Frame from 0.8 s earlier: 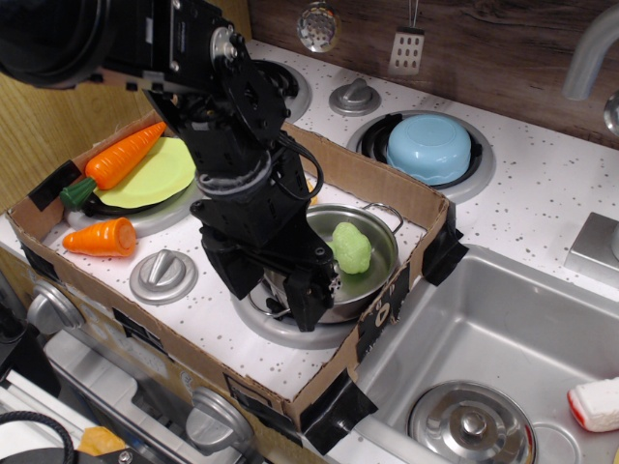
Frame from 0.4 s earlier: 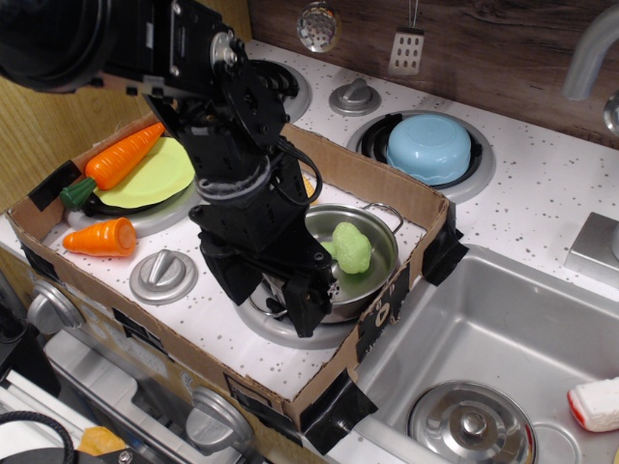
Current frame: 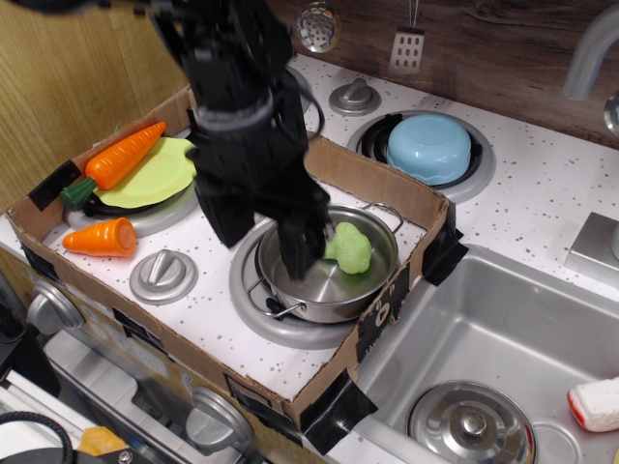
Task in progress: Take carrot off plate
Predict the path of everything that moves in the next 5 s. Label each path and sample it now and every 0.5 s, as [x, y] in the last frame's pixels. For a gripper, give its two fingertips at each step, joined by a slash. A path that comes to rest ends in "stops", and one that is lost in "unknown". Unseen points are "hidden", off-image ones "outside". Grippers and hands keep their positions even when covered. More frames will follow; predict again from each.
orange carrot with green stem: [116, 163] [116, 163] [116, 163] [116, 163] [116, 163] [118, 165] [122, 166] [118, 149] [119, 150] [150, 200] [185, 244]
black robot gripper: [230, 242]/[297, 276] [178, 192]/[239, 219] [133, 167]/[184, 200] [108, 151]/[155, 189] [94, 157]/[138, 192] [93, 165]/[132, 195] [97, 170]/[128, 194] [94, 155]/[123, 177] [98, 158]/[137, 175] [128, 212]/[177, 222] [163, 258]/[213, 263]

